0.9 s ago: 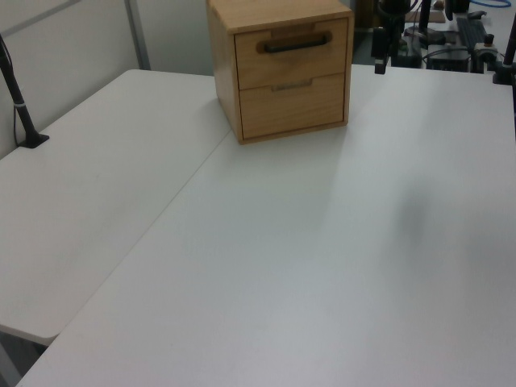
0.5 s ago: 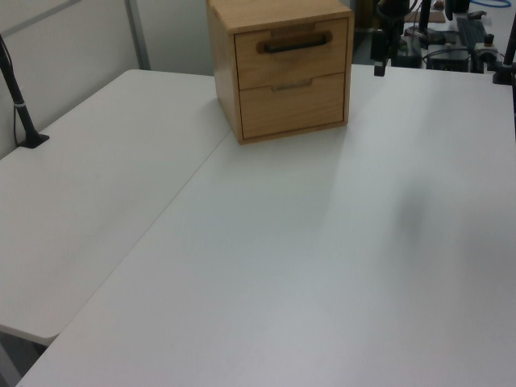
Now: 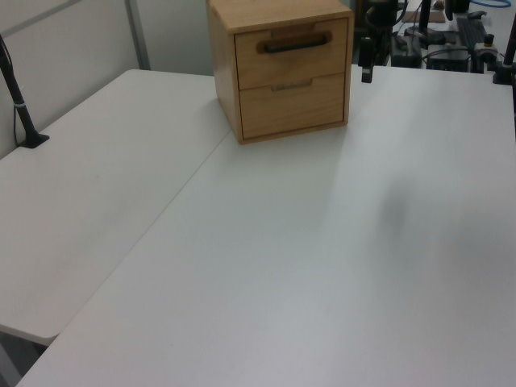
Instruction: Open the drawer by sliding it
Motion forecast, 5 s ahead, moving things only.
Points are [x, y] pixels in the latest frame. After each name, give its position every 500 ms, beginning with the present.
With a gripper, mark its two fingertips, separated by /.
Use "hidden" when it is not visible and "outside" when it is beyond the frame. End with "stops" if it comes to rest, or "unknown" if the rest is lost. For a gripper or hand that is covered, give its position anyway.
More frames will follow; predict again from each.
wooden drawer with black handle: [291, 53] [291, 53] [291, 53] [291, 53] [291, 53] [291, 53] [291, 53] [293, 56] [299, 62] [304, 66] [306, 68]
gripper: [380, 65]/[368, 81] [352, 53]/[348, 73] [321, 36]/[325, 61] [297, 30]/[302, 58] [294, 32]/[298, 54] [295, 40]/[297, 52] [295, 47]/[296, 52] [296, 48]/[297, 54] [304, 57]/[305, 63] [312, 66]/[313, 72] [313, 65]/[314, 76]

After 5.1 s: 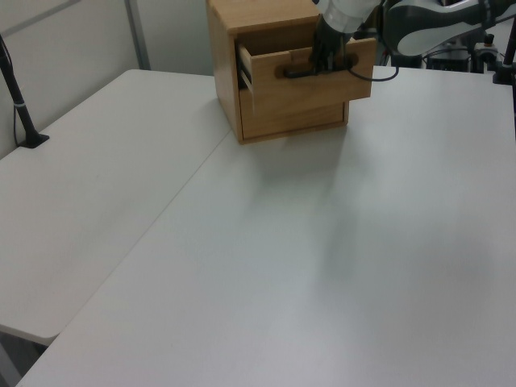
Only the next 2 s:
gripper: [312, 61]/[313, 74] [323, 53]/[322, 73] [371, 55]/[364, 70] [397, 52]/[385, 68] [399, 53]/[386, 69]

